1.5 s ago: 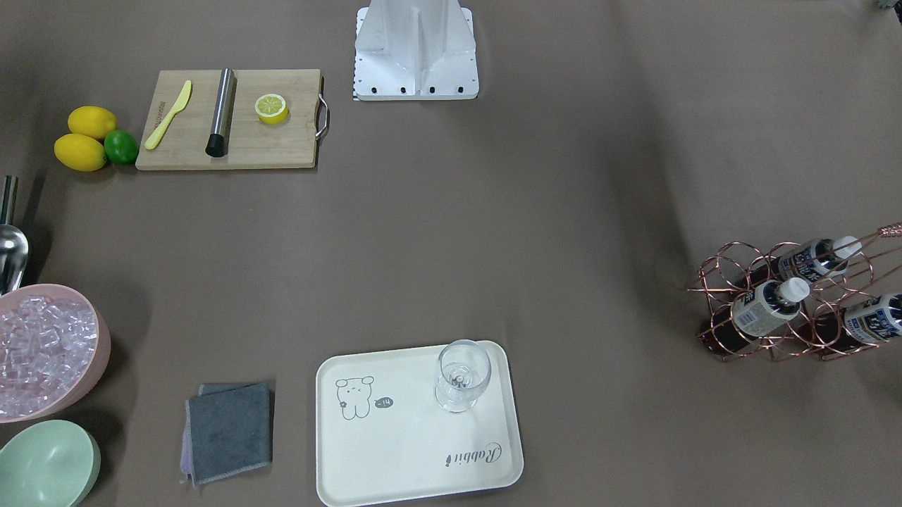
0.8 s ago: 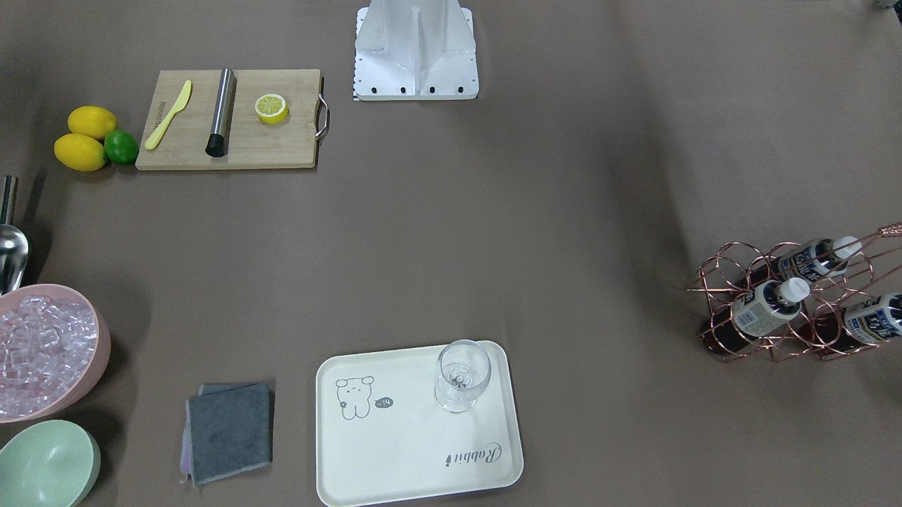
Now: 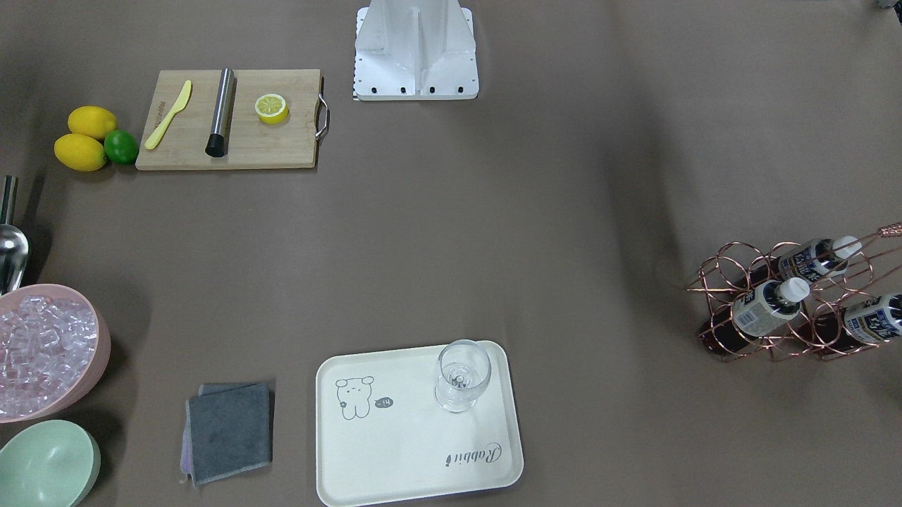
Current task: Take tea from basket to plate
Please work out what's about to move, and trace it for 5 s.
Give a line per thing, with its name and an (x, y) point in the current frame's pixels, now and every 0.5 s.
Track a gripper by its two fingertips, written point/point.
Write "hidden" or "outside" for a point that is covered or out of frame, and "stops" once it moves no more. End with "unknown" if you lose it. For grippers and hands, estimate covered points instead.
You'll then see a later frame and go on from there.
robot's left gripper: outside outside outside outside outside outside outside outside outside outside/(900, 211) outside

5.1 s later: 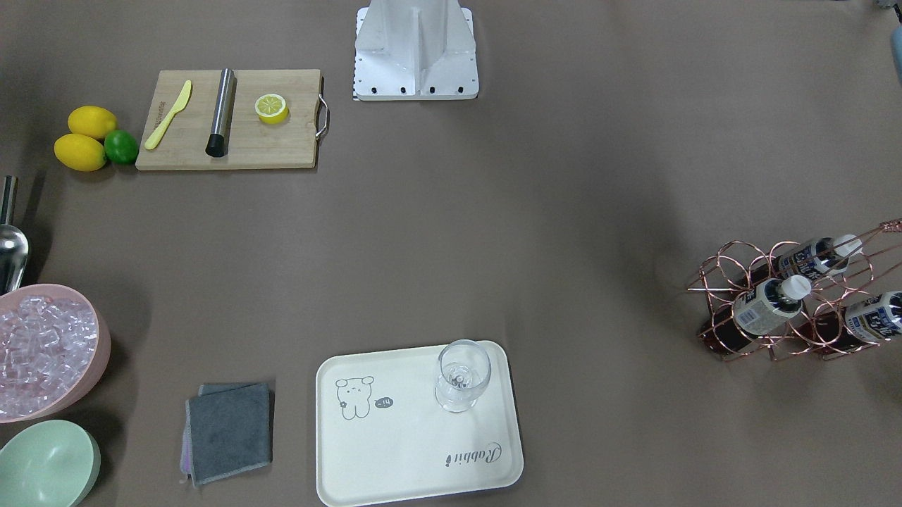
copper wire basket: (795, 290) (778, 275) (760, 260) (726, 245) (649, 230) (573, 214) (512, 202) (462, 192) (431, 181) (410, 170) (410, 170)
tea bottle with white cap: (755, 313) (735, 302) (715, 291) (678, 279) (601, 264) (525, 249) (461, 233) (404, 216) (374, 203) (357, 193) (357, 192)
tea bottle with white cap: (802, 263) (783, 246) (763, 229) (728, 213) (653, 199) (579, 186) (519, 174) (467, 162) (436, 155) (414, 149) (414, 149)
tea bottle with white cap: (864, 321) (848, 304) (833, 287) (798, 270) (721, 256) (643, 241) (577, 229) (520, 219) (486, 207) (464, 196) (464, 195)
robot's left gripper: outside outside outside/(895, 200) (837, 196)/(828, 182) (752, 185)/(745, 171) (641, 167)/(635, 153) (544, 141)/(540, 128) (473, 130)/(472, 118) (425, 122)/(423, 110) (417, 119)/(416, 107) (416, 117)/(414, 106)
robot's right gripper: outside outside outside outside outside (30, 230)/outside (98, 223)/(35, 254) (159, 222)/(94, 262) (198, 222)/(134, 267) (237, 210)/(177, 258) (309, 189)/(258, 234)

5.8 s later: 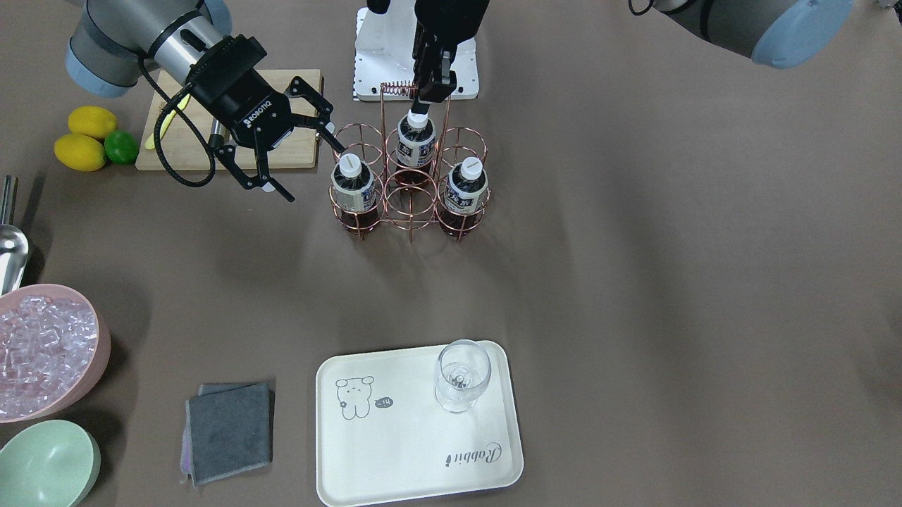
tea bottle with white cap: (357, 192) (357, 192) (357, 192) (357, 192) (357, 192) (357, 191) (357, 183) (358, 176) (358, 167) (355, 157) (342, 162)
robot's right gripper: (340, 153)/(294, 198) (349, 141)/(306, 187) (355, 138)/(315, 184) (361, 137)/(322, 182) (363, 143)/(325, 187) (372, 142)/(335, 186) (374, 146)/(343, 184) (371, 157)/(358, 173) (369, 119)/(356, 136) stops

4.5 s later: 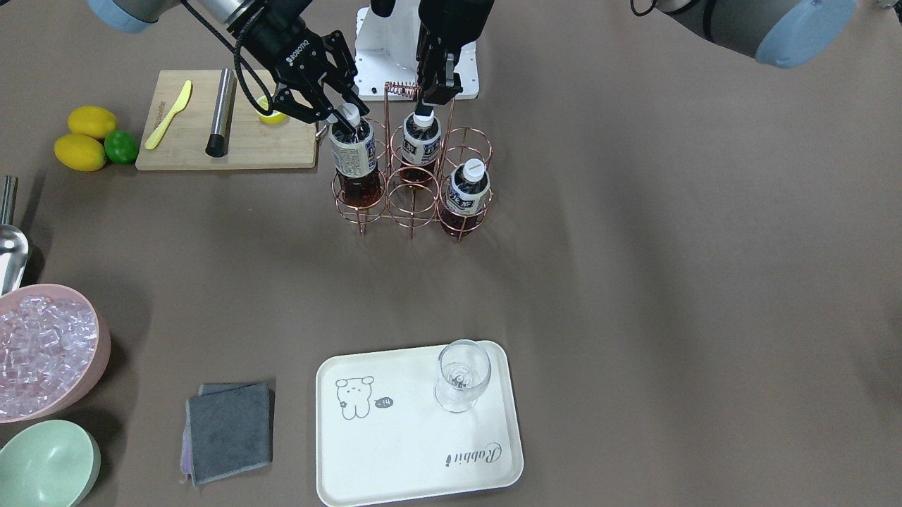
copper wire basket: (413, 170) (411, 173) (410, 176) (409, 177) (408, 177) (408, 177) (409, 177) (411, 176) (421, 179) (470, 198) (543, 230)
tea bottle with white cap: (357, 156) (343, 162) (329, 167) (305, 179) (254, 208) (216, 241) (259, 299) (301, 358) (340, 407) (357, 404) (369, 401)
tea bottle with white cap: (420, 146) (415, 149) (411, 151) (407, 152) (407, 152) (408, 152) (412, 150) (415, 149) (427, 151) (476, 168) (549, 196)
tea bottle with white cap: (465, 196) (465, 195) (465, 195) (465, 194) (465, 194) (465, 195) (468, 196) (470, 198) (482, 203) (538, 222) (622, 249)
robot's left gripper: (420, 120)/(418, 109) (420, 120)/(418, 108) (420, 119)/(418, 108) (420, 120)/(419, 109) (421, 120)/(419, 109) (422, 121)/(420, 110) (423, 121)/(421, 110) (423, 122)/(421, 110) (442, 131)/(439, 120) (485, 140)/(480, 127) (614, 168)/(607, 153)
robot's right gripper: (365, 114)/(353, 130) (364, 118)/(351, 134) (349, 122)/(334, 139) (300, 118)/(282, 138) (241, 117)/(219, 139) (186, 198)/(159, 219) (167, 291)/(138, 312) (239, 358)/(211, 379) (337, 392)/(311, 411) (365, 395)/(341, 413) (378, 388)/(356, 404)

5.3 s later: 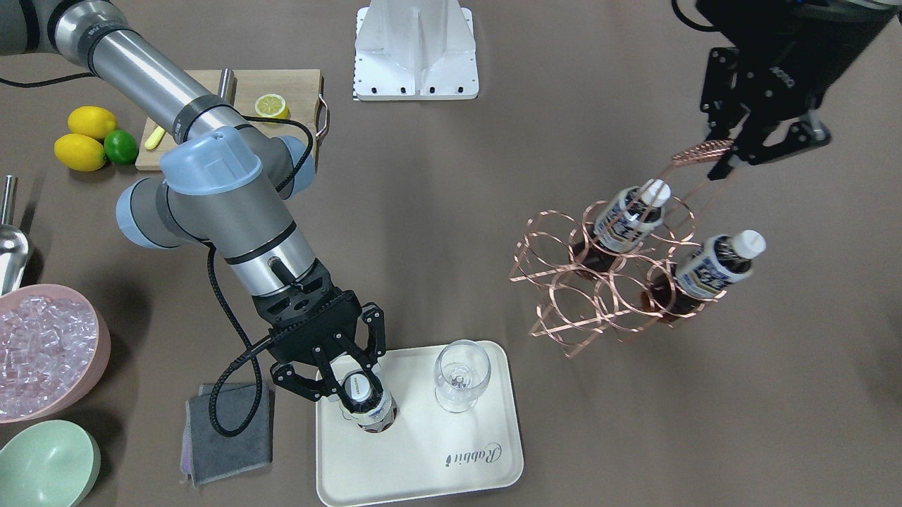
copper wire basket: (615, 265) (689, 265) (756, 263) (765, 251) (773, 266) (779, 279) (779, 280) (772, 291) stops
tea bottle with white cap: (620, 227) (690, 227) (754, 226) (767, 217) (778, 237) (787, 253) (783, 251) (773, 258) (771, 257) stops
tea bottle with white cap: (702, 275) (770, 270) (832, 266) (837, 263) (842, 289) (846, 311) (846, 311) (844, 308) (842, 308) (840, 310) (835, 307)
robot's left gripper: (712, 184)/(700, 170) (855, 188)/(837, 175) outside/(888, 175) outside/(891, 190) outside/(901, 219) outside outside/(899, 231) outside/(897, 231) outside/(895, 231) outside/(892, 230) outside/(881, 211)
robot's right gripper: (378, 389)/(354, 406) (395, 365)/(336, 407) (329, 290)/(259, 332) (150, 259)/(71, 289) outside outside outside outside stops

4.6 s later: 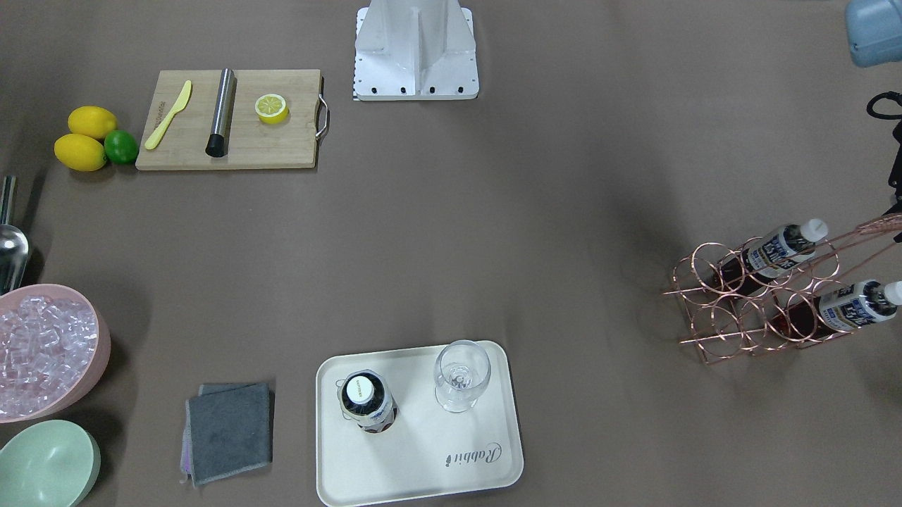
robot's left gripper: outside/(890, 229) outside/(879, 206) outside/(879, 196) outside outside outside outside outside outside stops

